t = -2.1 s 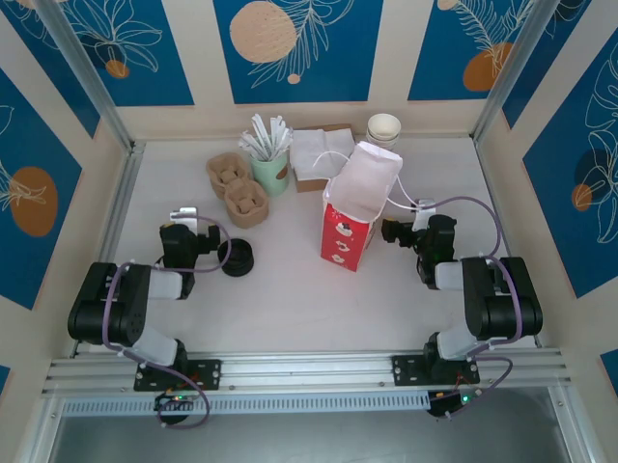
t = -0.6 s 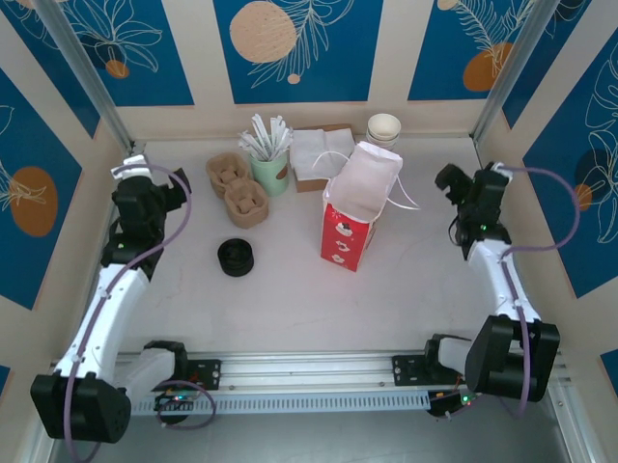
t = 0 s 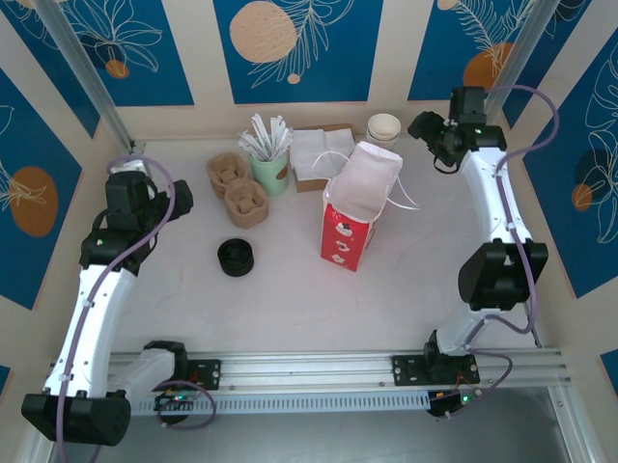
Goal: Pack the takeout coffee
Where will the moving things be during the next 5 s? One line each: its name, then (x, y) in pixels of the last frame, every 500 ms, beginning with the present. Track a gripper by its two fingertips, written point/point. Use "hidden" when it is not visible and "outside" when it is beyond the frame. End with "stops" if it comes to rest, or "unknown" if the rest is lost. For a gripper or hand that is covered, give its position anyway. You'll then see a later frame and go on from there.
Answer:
green paper cup: (383, 132) (383, 132) (383, 132) (383, 132) (383, 132) (383, 129) (389, 116) (394, 103) (404, 143) (414, 197) (416, 247)
robot's left gripper: (141, 203)/(180, 189) (146, 206)/(184, 194) (147, 206)/(186, 194) (147, 206)/(186, 195) (147, 206)/(186, 195) (146, 208)/(185, 197) (145, 208)/(184, 197) (142, 206)/(181, 193) (154, 201)/(192, 190) (177, 216)/(211, 207) (194, 238)/(227, 234)
robot's right gripper: (417, 130)/(439, 148) (402, 131)/(418, 141) (397, 124)/(410, 131) (394, 126)/(406, 131) (397, 126)/(401, 128) (395, 127)/(402, 130) (399, 124)/(399, 124) (409, 105)/(409, 105) (459, 108)/(459, 108) (475, 207)/(475, 207) (441, 248)/(441, 249)

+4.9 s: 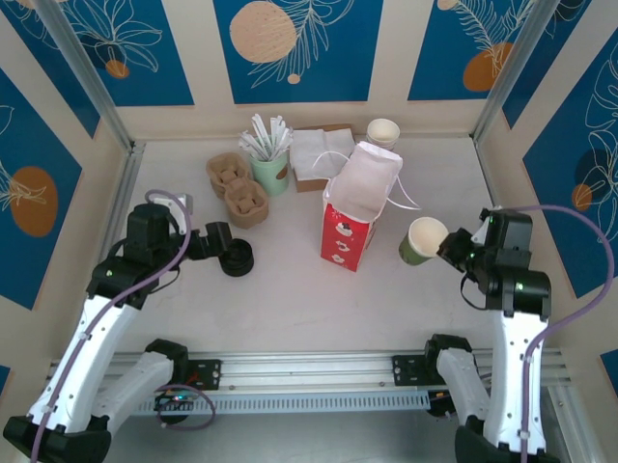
green paper cup: (423, 240) (387, 273) (351, 291) (313, 286) (285, 282) (283, 283) (285, 283) (286, 286) stops
robot's left gripper: (192, 234)/(226, 229) (196, 249)/(230, 243) (198, 255)/(229, 247) (199, 259)/(229, 250) (202, 269)/(227, 261) (207, 267)/(227, 260) (211, 266)/(227, 260) (214, 263)/(227, 259) (217, 261)/(228, 257) stops
robot's right gripper: (448, 242)/(448, 242) (409, 270)/(409, 271) (376, 283)/(376, 283) (334, 277)/(334, 276) (305, 271)/(305, 271) (303, 272)/(303, 272) (303, 273)/(304, 273) (303, 275)/(306, 275) (302, 277)/(309, 277) (301, 277)/(314, 277) (305, 266)/(319, 266)

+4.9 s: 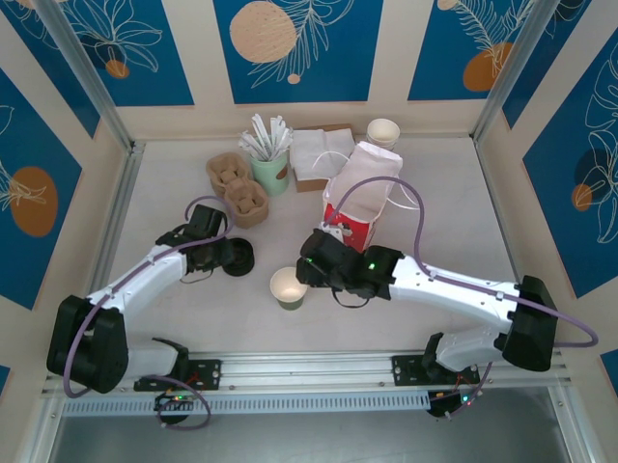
black plastic lid: (237, 254) (238, 248) (236, 232) (256, 236) (268, 237) (277, 238) (282, 237) (287, 240) (298, 248) (311, 254) (317, 258)
robot's left gripper: (219, 258)/(228, 254) (221, 252)/(225, 250) (221, 239)/(223, 238) (242, 237)/(244, 237) (255, 237)/(256, 238) (262, 237)/(263, 237) (265, 235)/(266, 235) (259, 226)/(275, 231) (258, 223)/(275, 252) (286, 248)/(291, 283) (301, 255)/(302, 273)
robot's right gripper: (304, 267)/(318, 268) (311, 260)/(324, 261) (303, 252)/(316, 254) (288, 239)/(303, 238) (280, 235)/(296, 233) (288, 233)/(301, 231) (293, 232)/(299, 232) (301, 231)/(303, 231) (310, 246)/(312, 247) (325, 252)/(327, 252) (328, 257)/(330, 257)

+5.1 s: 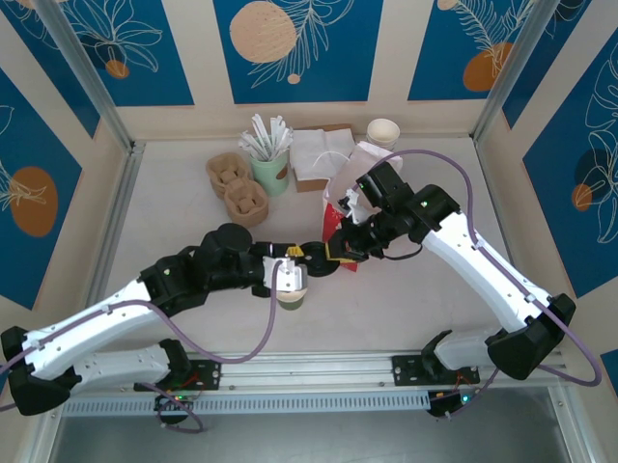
black plastic lid: (318, 258) (321, 259) (321, 257) (310, 245) (286, 241) (282, 259) (279, 275) (280, 279) (281, 281) stops
robot's left gripper: (302, 256)/(302, 274) (307, 263)/(306, 272) (307, 262)/(307, 265) (297, 253)/(298, 255) (275, 247)/(275, 247) (266, 265)/(267, 265) (269, 274)/(269, 274) (270, 278)/(270, 278) (271, 279)/(273, 278) (269, 280)/(273, 279) (269, 283)/(273, 282)
robot's right gripper: (328, 257)/(330, 257) (332, 258)/(334, 258) (330, 250)/(340, 253) (345, 241)/(358, 244) (346, 257)/(356, 259) (327, 287)/(338, 290) (317, 291)/(328, 294) (311, 286)/(322, 289) (308, 287)/(319, 290) stops

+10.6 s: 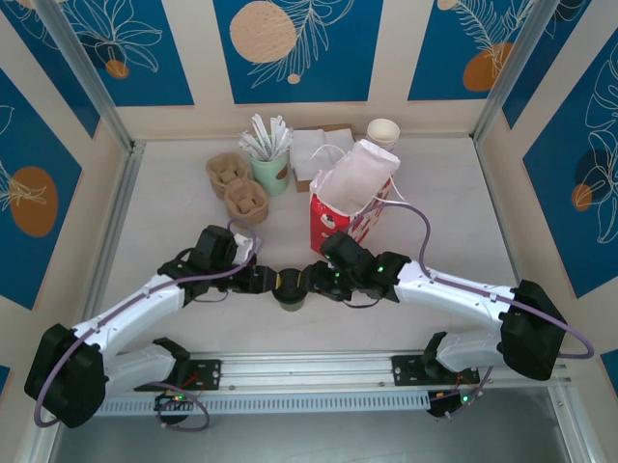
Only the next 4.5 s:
brown cardboard cup carrier: (238, 187) (238, 187) (238, 187) (238, 187) (238, 187) (238, 187) (238, 186) (235, 178) (227, 150) (242, 130)
robot's left gripper: (269, 283)/(279, 283) (267, 276)/(279, 276) (253, 244)/(272, 244) (226, 212)/(250, 208) (214, 208)/(232, 197) (227, 203)/(239, 194) (233, 200)/(238, 196) (233, 190)/(234, 189) (211, 172)/(213, 171) (239, 159)/(240, 159)
robot's right gripper: (303, 283)/(317, 288) (300, 282)/(316, 287) (300, 276)/(316, 280) (320, 247)/(335, 249) (361, 207)/(373, 214) (374, 200)/(383, 209) (374, 202)/(383, 211) (374, 202)/(382, 211) (372, 191)/(380, 198) (345, 180)/(352, 180)

